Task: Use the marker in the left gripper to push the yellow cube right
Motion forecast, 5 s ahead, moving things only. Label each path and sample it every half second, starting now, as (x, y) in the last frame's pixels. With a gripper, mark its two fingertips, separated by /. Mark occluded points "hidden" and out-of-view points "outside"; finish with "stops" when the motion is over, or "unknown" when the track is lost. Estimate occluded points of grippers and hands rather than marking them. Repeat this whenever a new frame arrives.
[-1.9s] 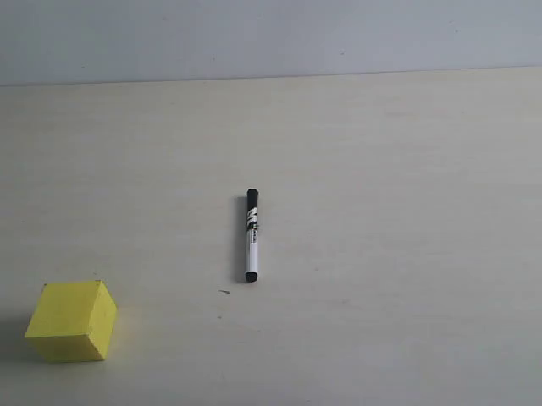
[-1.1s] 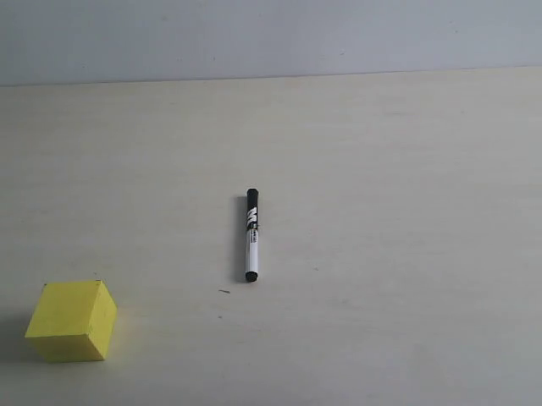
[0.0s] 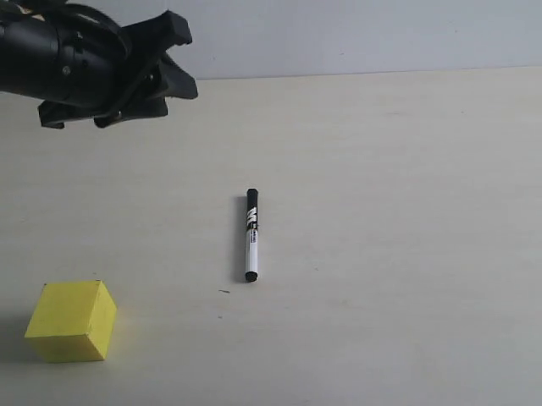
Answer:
robot's left gripper: (173, 106)/(203, 89) (211, 65)/(212, 65) (231, 108)/(264, 106) (186, 153)/(236, 160) (220, 220)/(267, 222) (226, 246)/(273, 248) (229, 250)/(275, 251) (237, 249)/(283, 251) (235, 256)/(280, 258) (237, 251)/(283, 253) (234, 254)/(279, 256)

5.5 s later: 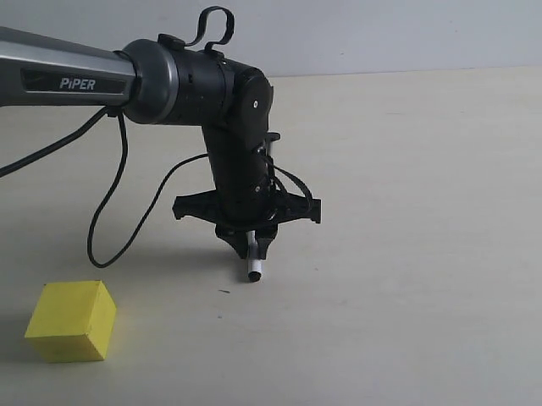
black and white marker: (252, 235) (253, 236) (257, 159) (115, 124) (18, 159) (0, 287) (0, 312) (2, 315) (10, 305) (15, 297) (19, 288)
yellow cube: (72, 321) (72, 321) (72, 321) (72, 321) (72, 321) (72, 321) (77, 321) (100, 321) (123, 317) (134, 317) (145, 316)
robot's left gripper: (246, 255)/(266, 256) (244, 261)/(264, 262) (244, 176)/(261, 181) (81, 90)/(88, 106) outside outside outside outside outside outside outside

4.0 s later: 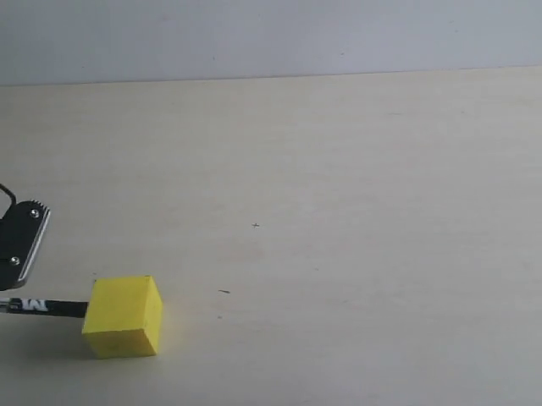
black and white marker: (10, 305) (15, 297) (19, 288) (24, 279) (39, 280) (39, 290) (43, 296) (51, 302) (78, 309) (112, 301) (70, 320)
yellow cube: (123, 317) (134, 317) (145, 316) (157, 316) (157, 316) (174, 320) (185, 322) (197, 325) (214, 328) (231, 328) (235, 328)
robot's left gripper: outside outside outside outside (15, 268)/(6, 287) (11, 280)/(2, 299) (59, 281)/(49, 300) (36, 290)/(26, 309) (43, 303)/(33, 322) (102, 295)/(93, 315) (37, 313)/(28, 333)

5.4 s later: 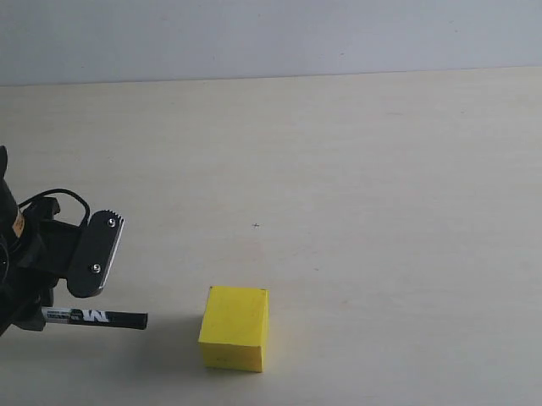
black and white marker: (72, 316) (80, 320) (103, 325) (134, 321) (164, 317) (177, 317) (185, 318) (197, 318) (217, 319) (224, 314) (222, 301)
yellow cube: (235, 328) (235, 328) (235, 328) (261, 329) (288, 329) (299, 324) (307, 318) (317, 313) (329, 308) (336, 304) (336, 304)
robot's left gripper: (39, 309)/(30, 329) (49, 312)/(40, 332) (77, 316)/(67, 336) (90, 319)/(80, 338) (151, 306)/(142, 327) (130, 337)/(125, 359) (169, 332)/(166, 354) (165, 330)/(168, 349) (195, 340)/(199, 361) (186, 309)/(186, 329) (195, 294)/(190, 315)

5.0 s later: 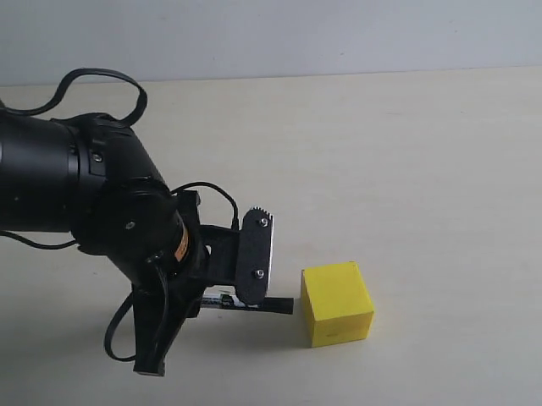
black and white marker: (222, 301) (227, 300) (234, 283) (245, 283) (288, 291) (291, 295) (290, 292) (285, 288) (277, 288) (284, 286) (313, 290)
yellow cube: (336, 304) (336, 304) (365, 303) (376, 302) (397, 307) (414, 311) (416, 312) (426, 312) (433, 311) (433, 311) (444, 315)
robot's left gripper: (195, 294)/(190, 315) (203, 295)/(198, 314) (226, 276)/(222, 295) (224, 276)/(220, 295) (251, 272)/(247, 290) (255, 281)/(251, 299) (256, 281)/(253, 299) (287, 279)/(284, 297) (250, 283)/(246, 300) (254, 280)/(250, 297) (282, 276)/(277, 294)

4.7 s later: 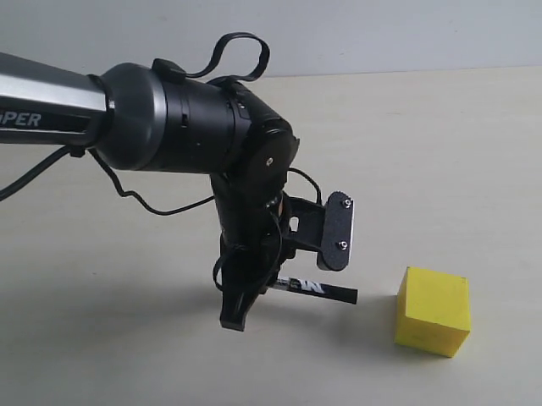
black and white marker: (289, 284) (329, 294) (370, 304) (364, 298) (357, 292) (379, 280) (361, 289) (375, 306) (379, 305) (399, 289) (375, 232)
yellow cube: (433, 311) (451, 317) (470, 322) (470, 322) (470, 322) (484, 321) (484, 321) (487, 322) (501, 327) (503, 327) (506, 327)
robot's left gripper: (264, 276)/(259, 293) (277, 285)/(273, 302) (336, 289)/(330, 307) (301, 292)/(297, 310) (312, 286)/(309, 304) (353, 271)/(353, 290) (319, 280)/(315, 298) (366, 298)/(364, 316) (339, 298)/(337, 317) (362, 282)/(360, 300) (344, 242)/(346, 260)

